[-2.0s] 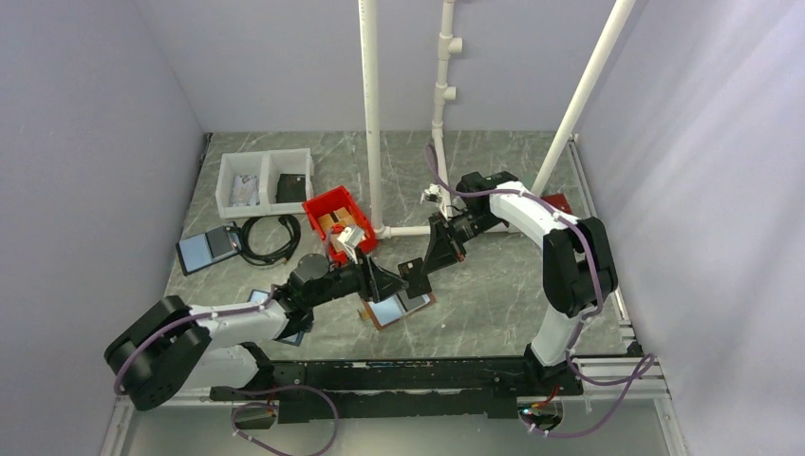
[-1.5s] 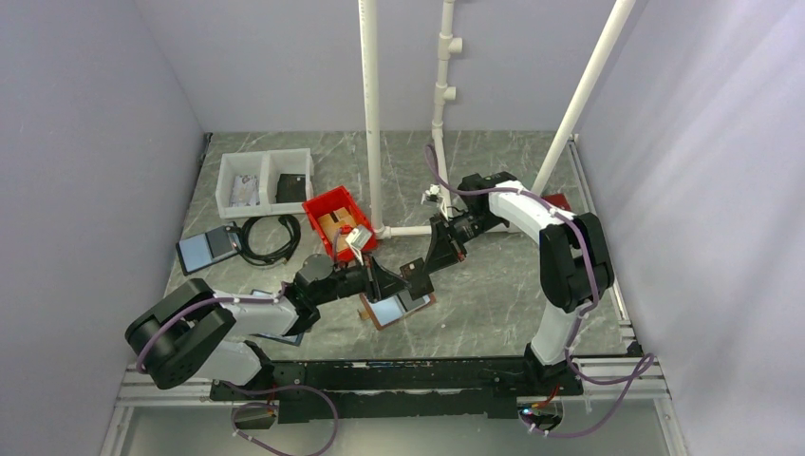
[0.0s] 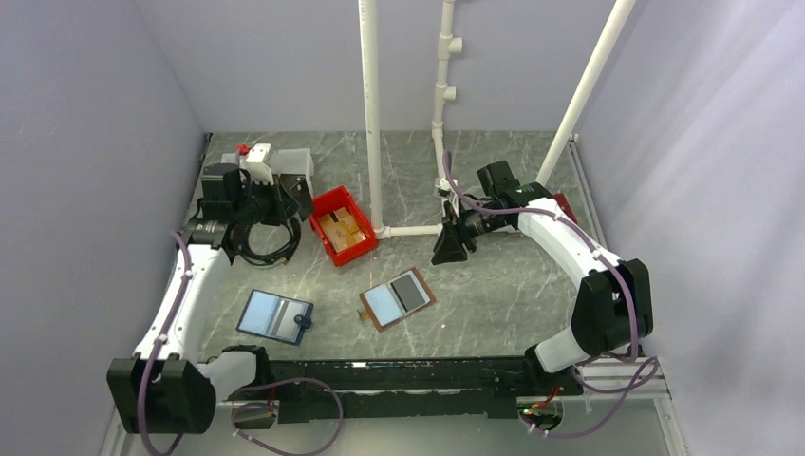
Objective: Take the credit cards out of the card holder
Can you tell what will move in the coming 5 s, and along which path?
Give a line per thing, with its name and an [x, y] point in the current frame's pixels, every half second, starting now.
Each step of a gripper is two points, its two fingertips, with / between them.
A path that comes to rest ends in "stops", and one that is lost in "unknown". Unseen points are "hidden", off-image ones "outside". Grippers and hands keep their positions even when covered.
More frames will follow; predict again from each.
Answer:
black credit card: [299, 195] [281, 189] [276, 173] [281, 174] [287, 176] [290, 180] [289, 186] stops
robot's left gripper: [300, 205]/[300, 205] [278, 196]/[278, 196] [274, 180]/[274, 180] [275, 173]/[275, 173] [285, 181]/[285, 181] [287, 182]/[293, 179] [276, 178]/[298, 168] [267, 205]/[293, 196] [266, 238]/[292, 228] [292, 258]/[309, 247] [308, 270]/[322, 262]
robot's right gripper: [432, 261]/[434, 252] [433, 260]/[434, 250] [433, 260]/[434, 250] [433, 260]/[434, 251] [433, 260]/[434, 251] [433, 261]/[434, 252] [433, 262]/[434, 252] [435, 260]/[436, 249] [442, 268]/[442, 253] [455, 282]/[453, 260] [459, 280]/[459, 258]

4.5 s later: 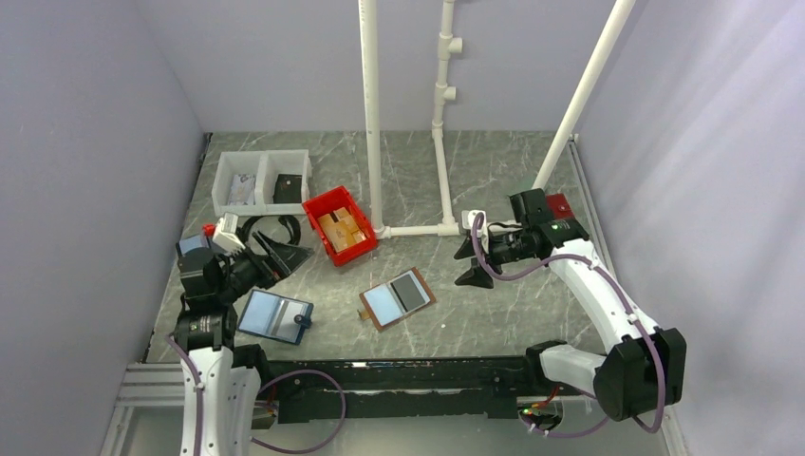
robot's left gripper: [294, 260]/[311, 249] [309, 272]/[324, 264] [339, 282]/[354, 279] [372, 295]/[390, 294] [377, 293]/[397, 289] [375, 288]/[395, 286] [375, 291]/[396, 287] [376, 292]/[396, 287] [387, 291]/[401, 287] [389, 292]/[400, 288] [393, 294]/[402, 290]
robot's right gripper: [456, 282]/[455, 259] [460, 280]/[459, 258] [450, 284]/[449, 262] [436, 280]/[437, 262] [423, 283]/[425, 276] [421, 279]/[423, 274] [421, 279]/[423, 275] [420, 279]/[421, 277] [419, 280]/[420, 279] stops

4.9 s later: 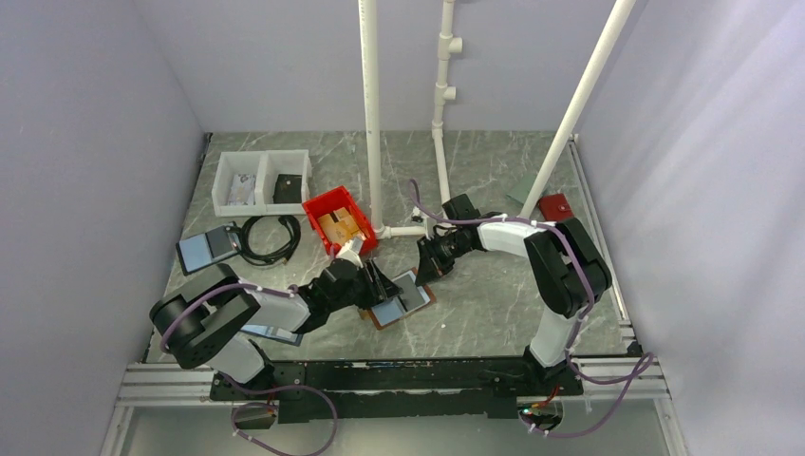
black credit card: [409, 292] [409, 292] [409, 292] [408, 293] [406, 293] [406, 294] [400, 299] [394, 304] [385, 305] [376, 306] [381, 299]
robot's left gripper: [393, 294]/[402, 290] [393, 295]/[400, 291] [396, 293]/[400, 290] [398, 292]/[398, 292] [396, 294]/[396, 294] [396, 295]/[396, 295] [388, 301]/[388, 301] [382, 306]/[382, 306] [378, 307]/[378, 307] [367, 305]/[367, 305] [372, 301]/[372, 301]

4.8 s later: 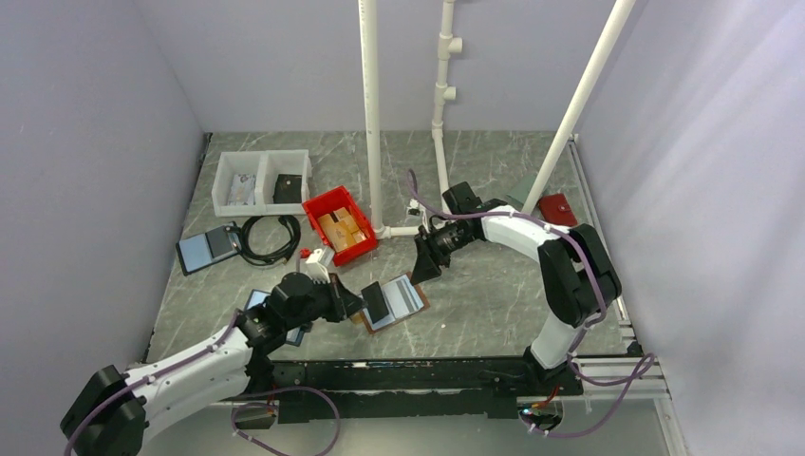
black credit card: [375, 301] [395, 296] [404, 294] [412, 289] [425, 280] [430, 276] [431, 273] [432, 272] [414, 274] [366, 262] [312, 225]
robot's left gripper: [366, 302]/[366, 302] [387, 296]/[387, 296] [396, 294]/[396, 294] [385, 277]/[398, 285] [382, 279]/[390, 267] [404, 277]/[410, 253] [423, 284]/[429, 266] [434, 274]/[434, 274] [421, 275]/[421, 275] [369, 261]/[369, 261] [308, 226]/[308, 226]
robot's right gripper: [411, 282]/[413, 275] [413, 289]/[412, 278] [412, 287]/[411, 283] [415, 283]/[415, 283] [433, 272]/[433, 272] [436, 275]/[436, 275] [437, 273]/[437, 273] [439, 281]/[439, 279] [447, 299]/[438, 268] stops

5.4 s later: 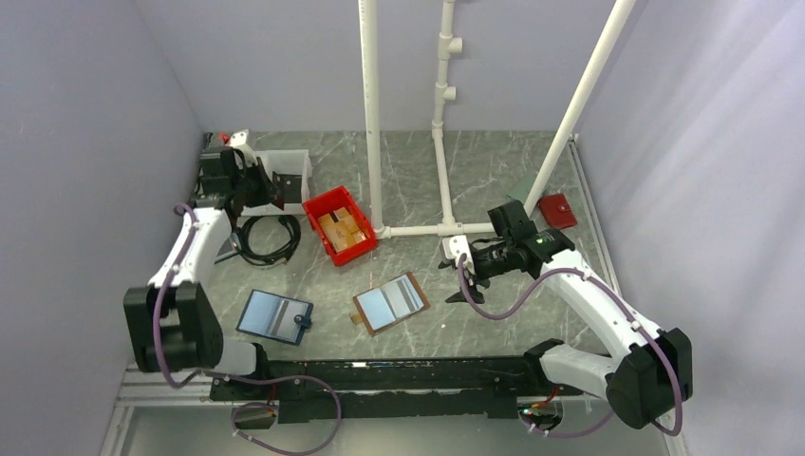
robot's left gripper: [278, 190]/[278, 190] [276, 179]/[276, 179] [287, 175]/[288, 174] [265, 168]/[275, 164] [264, 219]/[280, 200] [317, 258]/[334, 249] [355, 286]/[379, 282] [377, 285]/[396, 284] [375, 291]/[389, 288] [379, 297]/[390, 294] [381, 299]/[393, 296]
robot's right gripper: [446, 300]/[439, 269] [447, 300]/[440, 270] [446, 300]/[440, 270] [448, 298]/[442, 268] [446, 300]/[438, 269] [445, 299]/[439, 269] [436, 287]/[436, 264] [429, 274]/[431, 271] [415, 283]/[415, 283] [411, 290]/[411, 290] [410, 292]/[410, 292]

